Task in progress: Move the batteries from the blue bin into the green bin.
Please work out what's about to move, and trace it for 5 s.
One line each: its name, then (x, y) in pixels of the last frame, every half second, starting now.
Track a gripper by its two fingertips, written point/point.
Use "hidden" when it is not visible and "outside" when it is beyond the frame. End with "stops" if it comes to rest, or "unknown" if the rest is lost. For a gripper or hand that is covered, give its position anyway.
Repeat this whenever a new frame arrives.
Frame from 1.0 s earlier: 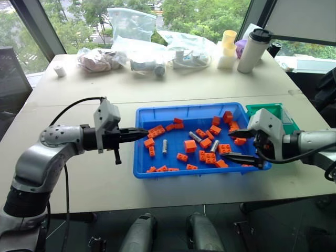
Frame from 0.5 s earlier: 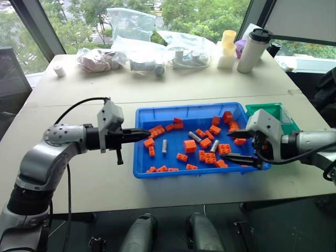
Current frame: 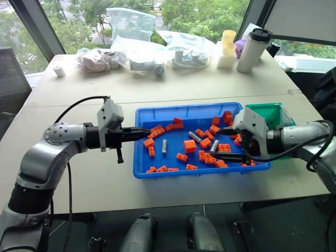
silver battery: (165, 146) (163, 146) (162, 146) (163, 145) (211, 127) (271, 111) (263, 127) hidden (261, 125) (261, 125) hidden
silver battery: (195, 137) hidden hidden hidden hidden (193, 136) (192, 136) (192, 136) (191, 136) (192, 136) (193, 129)
orange cube block: (190, 146) (188, 145) (189, 146) (189, 146) (191, 145) (192, 145) (192, 145) (191, 146) (190, 152) stops
left gripper: (151, 131)/(150, 133) (151, 127)/(151, 129) (153, 126)/(152, 128) (154, 125)/(154, 127) (159, 128)/(159, 130) (163, 133)/(163, 135) (164, 132)/(163, 134) (164, 130)/(163, 132) stops
right gripper: (216, 132)/(210, 154) (166, 131)/(162, 152) (162, 136)/(158, 156) (164, 137)/(159, 153) (212, 122)/(204, 133) (277, 105)/(263, 111) (268, 110)/(251, 118) (200, 121)/(187, 131) (195, 129)/(186, 141) (190, 134)/(189, 142) (190, 122)/(183, 130)

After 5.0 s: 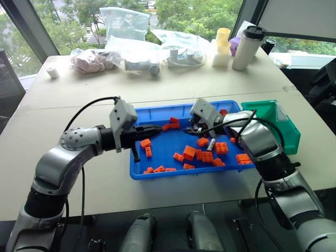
silver battery: (193, 129) (198, 130) (200, 132) (256, 90) hidden hidden hidden hidden hidden hidden (271, 145)
silver battery: (212, 145) (212, 145) (212, 145) (215, 146) (214, 145) (213, 145) (212, 144) (212, 144) (212, 144) (223, 126) (253, 110)
right gripper: (190, 122)/(183, 130) (193, 121)/(185, 132) (192, 124)/(188, 130) (251, 96)/(243, 85) (243, 108)/(232, 112) (235, 121)/(221, 139) (218, 135)/(207, 150) (219, 136)/(207, 152) (218, 138)/(209, 153) (228, 120)/(217, 133) (259, 103)/(244, 115)

